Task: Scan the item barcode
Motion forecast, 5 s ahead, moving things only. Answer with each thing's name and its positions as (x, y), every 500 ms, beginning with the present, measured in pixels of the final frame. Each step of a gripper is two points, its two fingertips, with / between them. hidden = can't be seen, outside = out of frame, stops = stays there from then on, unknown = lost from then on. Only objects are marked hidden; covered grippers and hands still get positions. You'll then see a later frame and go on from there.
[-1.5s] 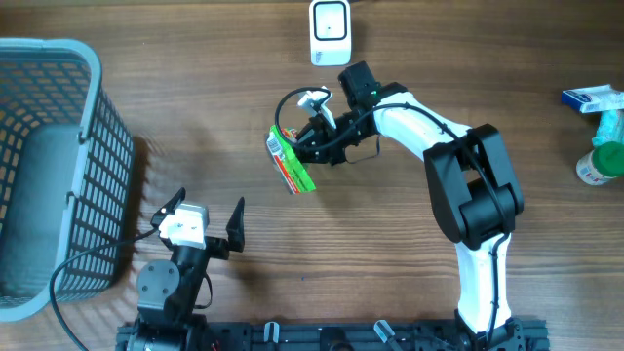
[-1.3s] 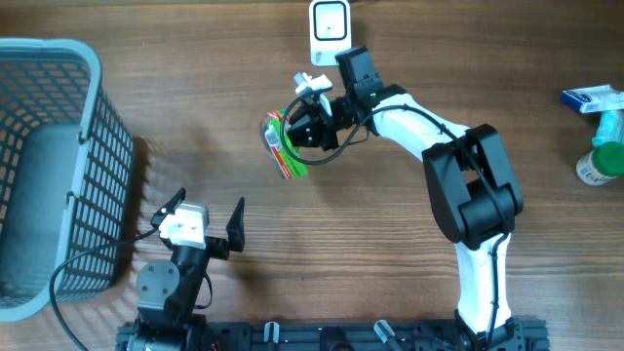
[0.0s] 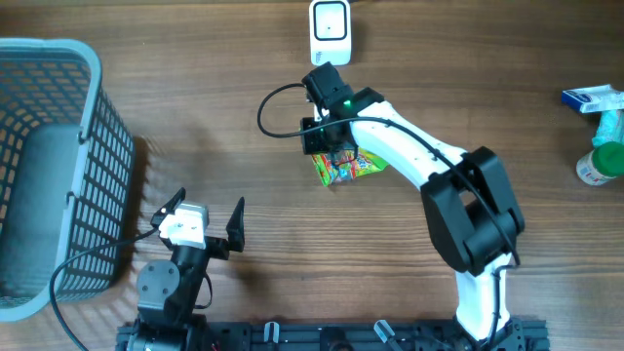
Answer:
green candy bag: (343, 158) (343, 158) (343, 158) (343, 163) (343, 169) (336, 144) (320, 121) (296, 112) (298, 100) (332, 71) (342, 11)
robot's right gripper: (313, 144)/(314, 144) (318, 124)/(319, 124) (315, 117)/(316, 117) (299, 156)/(344, 158) (340, 146)/(364, 184) (349, 162)/(350, 162) (310, 110)/(310, 110) (298, 131)/(298, 131) (284, 90)/(284, 91) (338, 82)/(339, 83) (342, 10)/(343, 11)

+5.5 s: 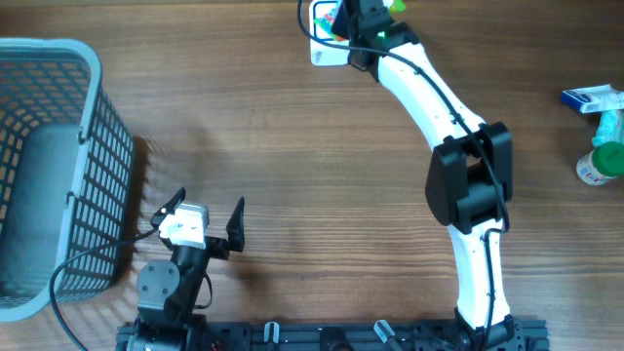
green candy bag: (356, 14) (490, 26) (554, 77) stops
robot's left gripper: (188, 190)/(239, 199) (188, 190)/(239, 199) (188, 190)/(239, 199) (188, 190)/(239, 199) (188, 190)/(239, 199) (188, 190)/(239, 199) (188, 190)/(239, 199) (174, 184)/(227, 189) stops
robot's right gripper: (357, 13)/(357, 13) (537, 31)/(537, 31) outside/(599, 35) outside (495, 187)/(582, 162) (451, 175)/(502, 170) (446, 180)/(495, 177) (446, 180)/(495, 177) (446, 180)/(495, 177) (450, 179)/(504, 177) (447, 181)/(503, 175)

